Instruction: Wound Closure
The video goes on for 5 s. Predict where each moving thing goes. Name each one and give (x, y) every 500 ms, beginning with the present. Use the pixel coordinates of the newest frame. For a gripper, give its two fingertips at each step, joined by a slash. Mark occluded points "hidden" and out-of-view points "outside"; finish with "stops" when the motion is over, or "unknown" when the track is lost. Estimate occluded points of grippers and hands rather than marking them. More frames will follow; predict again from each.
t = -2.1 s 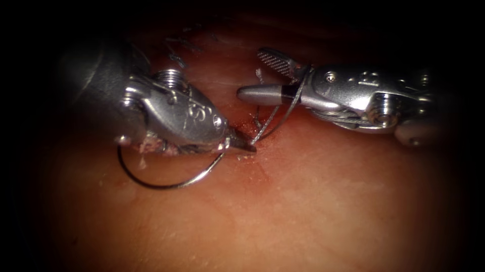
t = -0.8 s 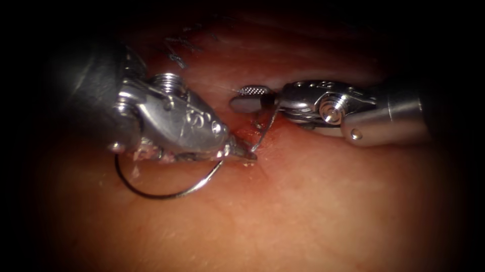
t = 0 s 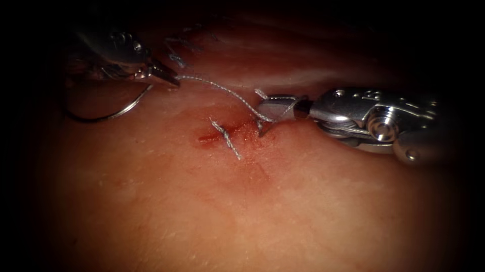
curved suture needle: (105, 107) (101, 47) (105, 26) (102, 23) (92, 29) (98, 21) (121, 5) hidden hidden hidden hidden
grey suture thread: (246, 102) (239, 85) (240, 93) (237, 88) (233, 89) (234, 94) (259, 95) (258, 89) (259, 87) (258, 89) (257, 91)
short grey suture tail: (266, 100) (261, 125) (281, 138) (286, 139) (286, 134) (283, 147) (299, 147) stops
left gripper: (180, 80)/(178, 85) (183, 29)/(180, 34) (186, 17)/(183, 21) (183, 17)/(180, 20) (170, 24)/(167, 28) (168, 20)/(165, 24) outside outside outside outside outside
right gripper: (260, 99)/(256, 108) (255, 125)/(251, 134) (280, 141)/(276, 149) (286, 141)/(282, 150) (286, 138)/(282, 146) (284, 149)/(279, 157) (316, 125)/(305, 182) (274, 60)/(260, 100) (238, 67)/(224, 107) (228, 77)/(217, 109) (218, 86)/(209, 111)

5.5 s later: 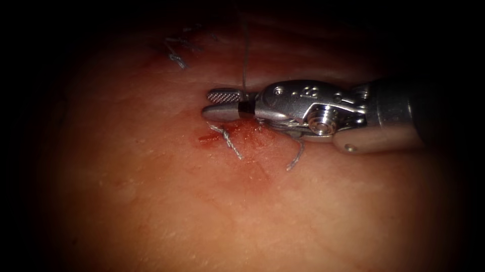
curved suture needle: hidden hidden hidden hidden hidden hidden hidden hidden (195, 39) (199, 53) (201, 62)
grey suture thread: (255, 94) (256, 93) (257, 93) (255, 93) (252, 94) (244, 101) (255, 109) (290, 71) (316, 52) (324, 70) (330, 82)
short grey suture tail: (298, 150) (298, 147) (298, 143) (298, 143) (298, 143) (284, 159) (292, 152) (294, 149) stops
left gripper: outside outside outside outside outside outside outside outside (263, 13)/(259, 26) (259, 6)/(251, 39) (267, 25)/(254, 97)
right gripper: (208, 95)/(202, 113) (246, 79)/(237, 106) (284, 63)/(273, 99) (246, 70)/(234, 110) (216, 74)/(203, 114) (198, 85)/(187, 121) (205, 82)/(194, 122) (292, 74)/(282, 111) (357, 63)/(348, 98) (373, 50)/(362, 83) (379, 42)/(366, 77)

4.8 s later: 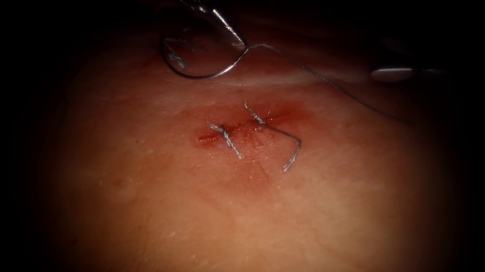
short grey suture tail: (294, 148) (294, 148) (297, 147) (303, 149) (296, 130) (278, 98) (273, 85) (273, 85) (273, 90) (284, 107) (290, 110)
left gripper: (256, 2)/(246, 48) (289, 65)/(264, 148) (309, 109)/(283, 169) (323, 139)/(304, 175) (311, 134)/(303, 151) (291, 90)/(288, 100) (284, 63)/(281, 74) (283, 62)/(279, 73) (281, 66)/(278, 77) (293, 51)/(264, 126) (317, 80)/(288, 148)
right gripper: (383, 42)/(371, 74) (368, 47)/(355, 86) (365, 52)/(353, 92) (366, 54)/(355, 94) (366, 54)/(355, 94) (350, 62)/(339, 102) (308, 72)/(294, 114) (278, 79)/(263, 121) (260, 83)/(244, 125) (248, 84)/(231, 126) (255, 88)/(238, 128)

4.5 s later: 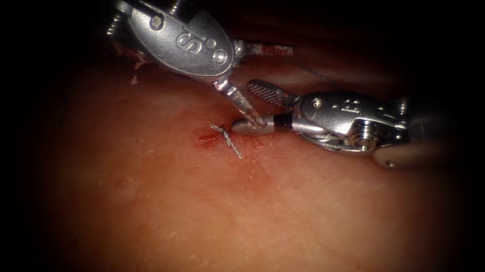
short grey suture tail: (284, 107) (290, 110) (293, 110) (293, 110) (293, 110) (292, 107) (284, 102) (281, 100) (279, 97) (266, 87) (230, 72)
left gripper: (293, 51)/(264, 126) (317, 80)/(288, 148) (314, 101)/(310, 113) (318, 97)/(310, 120) (318, 92)/(309, 119) (305, 91)/(301, 108) (294, 84)/(291, 97) (292, 82)/(289, 95) (292, 82)/(289, 95) (278, 73)/(276, 86) (243, 57)/(240, 72)
right gripper: (248, 84)/(231, 126) (255, 88)/(238, 128) (257, 88)/(240, 129) (256, 88)/(240, 129) (256, 89)/(239, 130) (257, 89)/(241, 131) (251, 87)/(235, 129) (234, 82)/(216, 123) (220, 85)/(210, 109) (227, 87)/(219, 107) (258, 82)/(242, 127)

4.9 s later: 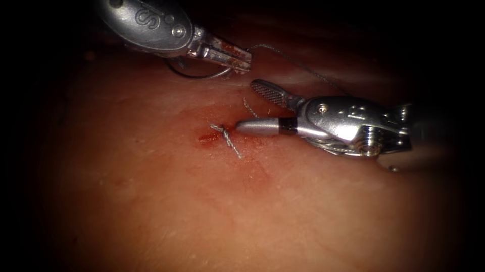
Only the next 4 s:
short grey suture tail: (239, 71) (192, 77) (155, 101) (147, 98) (147, 96) stops
left gripper: (252, 56)/(249, 70) (207, 63)/(205, 77) (161, 100)/(159, 112) (111, 81)/(100, 133) (128, 76)/(119, 135) (163, 77)/(159, 132) (186, 77)/(187, 133) (169, 73)/(174, 144) (170, 73)/(175, 145)
right gripper: (251, 82)/(236, 127) (284, 82)/(268, 125) (295, 77)/(279, 120) (297, 77)/(283, 120) (311, 76)/(301, 125) (328, 75)/(323, 132) (341, 74)/(339, 137) (338, 72)/(333, 137) (336, 75)/(330, 139)

